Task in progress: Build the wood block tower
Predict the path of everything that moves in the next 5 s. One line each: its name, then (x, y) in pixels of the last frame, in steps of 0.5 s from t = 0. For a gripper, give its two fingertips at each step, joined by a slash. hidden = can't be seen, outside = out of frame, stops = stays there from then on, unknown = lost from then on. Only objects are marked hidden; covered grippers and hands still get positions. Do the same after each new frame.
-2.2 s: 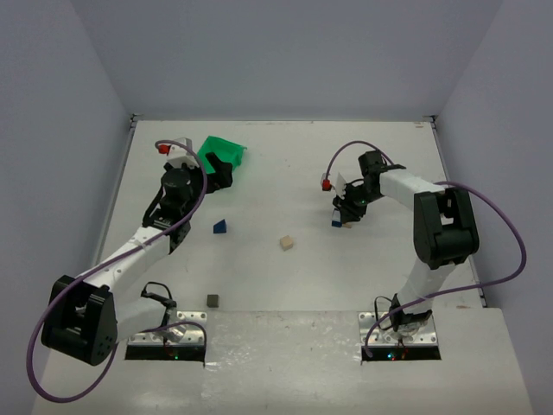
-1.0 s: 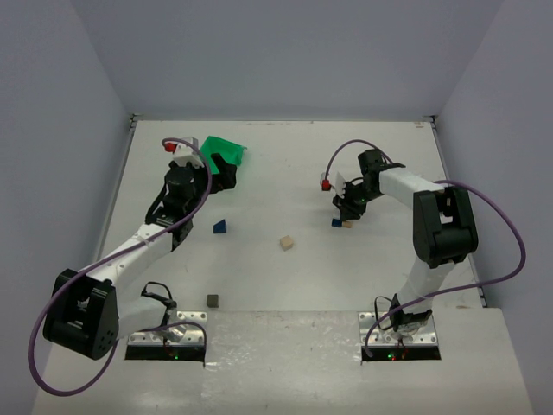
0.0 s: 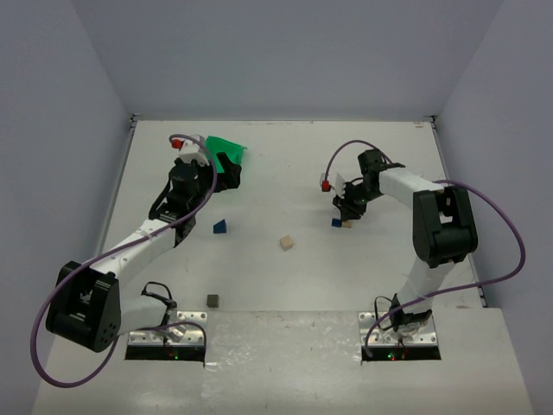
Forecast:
natural wood cube: (286, 243) (286, 243) (286, 243) (286, 243) (286, 243) (286, 243) (286, 243) hidden hidden (339, 180) (350, 200)
robot's left gripper: (212, 168)/(240, 167) (213, 167)/(241, 167) (214, 168)/(242, 167) (210, 162)/(238, 159) (198, 160)/(227, 153) (198, 170)/(225, 164) (199, 171)/(226, 164) (198, 171)/(226, 165) (196, 170)/(224, 164) (201, 173)/(229, 169) (209, 172)/(237, 170)
robot's right gripper: (342, 218)/(344, 213) (343, 220)/(345, 211) (341, 222)/(346, 204) (320, 192)/(331, 166) (279, 178)/(302, 161) (274, 244)/(298, 230) (276, 246)/(292, 238) (283, 243)/(288, 239) (290, 166)/(295, 161) (340, 187)/(343, 181) (348, 204)/(350, 198)

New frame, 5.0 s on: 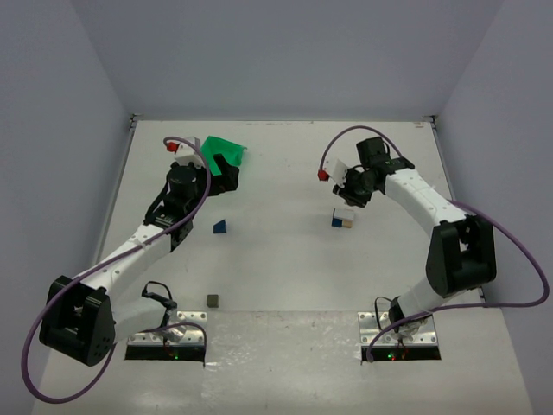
natural wood cube: (350, 200) (347, 208) stops
robot's right gripper: (348, 202)/(351, 196) (346, 212)/(348, 206) (345, 213)/(347, 207) (345, 213)/(346, 207) (345, 213)/(346, 207) (345, 213)/(346, 207) (345, 214)/(346, 208) (345, 216)/(347, 208) (345, 216)/(348, 203) stops

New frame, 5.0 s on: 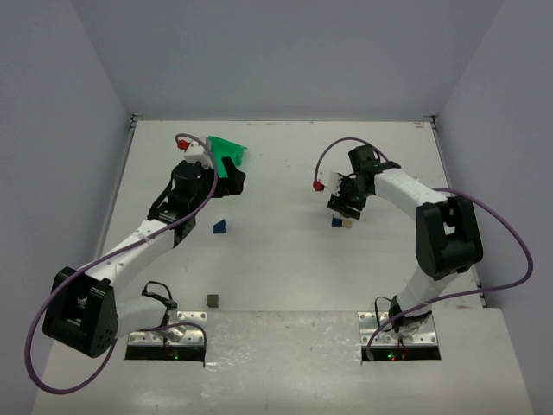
robot's left gripper: (217, 175)/(244, 175) (218, 175)/(245, 176) (210, 173)/(238, 169) (197, 178)/(225, 168) (204, 260)/(231, 250) (204, 292)/(233, 286) (207, 299)/(231, 293) (205, 298)/(221, 294) (211, 297)/(214, 296) (209, 297)/(225, 294) (212, 305)/(228, 304)
robot's right gripper: (345, 216)/(349, 200) (343, 221)/(350, 196) (313, 202)/(320, 172) (264, 219)/(277, 192) (282, 206)/(306, 191) (290, 206)/(315, 194) (295, 207)/(320, 195) (299, 208)/(324, 198) (304, 206)/(329, 196) stops

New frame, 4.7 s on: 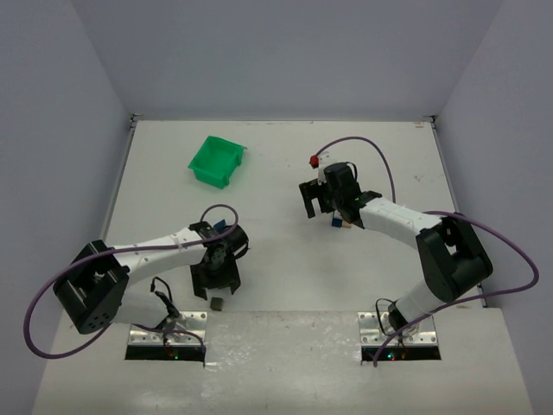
dark olive cube: (217, 303) hidden hidden hidden hidden hidden (308, 222) (306, 224) (304, 218) (319, 178) (334, 148)
robot's left gripper: (208, 298)/(229, 295) (216, 306)/(225, 306) (239, 272)/(247, 272) (312, 202)/(319, 204) (335, 190)/(341, 193) (306, 229)/(310, 234) (307, 219)/(307, 227) (307, 222)/(306, 230) (306, 218)/(305, 225) (304, 201)/(305, 233) (287, 196)/(296, 225)
robot's right gripper: (306, 204)/(332, 196) (306, 205)/(332, 196) (309, 202)/(335, 195) (379, 180)/(402, 194) (373, 189)/(397, 202) (342, 193)/(356, 190) (311, 238)/(311, 212) (304, 234)/(307, 209) (304, 224)/(306, 217) (304, 208)/(307, 202) (335, 152)/(338, 145)

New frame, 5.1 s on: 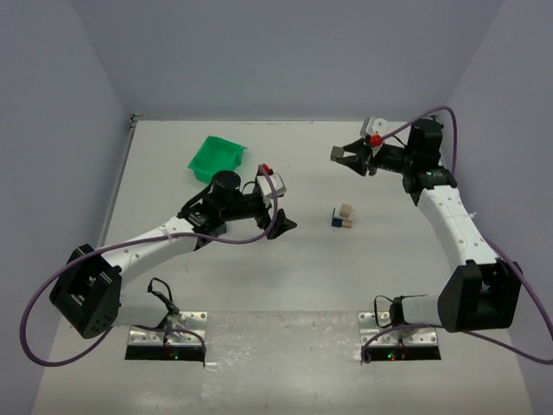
dark olive cube: (337, 153) (341, 177) (345, 202) stops
robot's left gripper: (286, 195)/(296, 224) (280, 190)/(295, 216) stops
robot's right gripper: (338, 158)/(341, 151) (349, 192)/(351, 186) (346, 212)/(348, 207) (347, 209)/(350, 204) (347, 209)/(350, 204) (347, 208)/(350, 203) (347, 209)/(350, 204) (346, 210)/(349, 205) (347, 209)/(350, 204) (346, 211)/(350, 203) (345, 212)/(352, 200)

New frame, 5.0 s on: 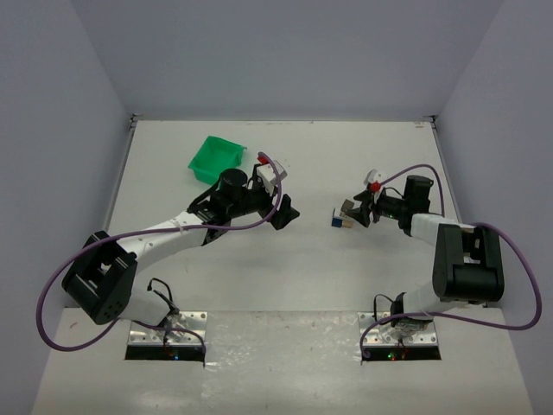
blue triangular block: hidden hidden hidden hidden hidden hidden (220, 227) (220, 227) hidden (239, 214) (253, 211)
robot's left gripper: (282, 190)/(299, 213) (282, 191)/(299, 213) (282, 191)/(299, 213) (282, 191)/(299, 213) (282, 191)/(299, 213) (270, 190)/(292, 207) (221, 213)/(251, 209) (210, 224)/(234, 219) (223, 224)/(226, 224) (231, 217)/(231, 216) (252, 205)/(253, 205)
robot's right gripper: (345, 212)/(352, 200) (344, 218)/(357, 196) (346, 214)/(361, 194) (347, 213)/(363, 193) (347, 212)/(363, 192) (349, 208)/(365, 186) (346, 156)/(370, 139) (304, 153)/(331, 144) (319, 177)/(348, 174) (311, 189)/(337, 180) (286, 227)/(296, 198)

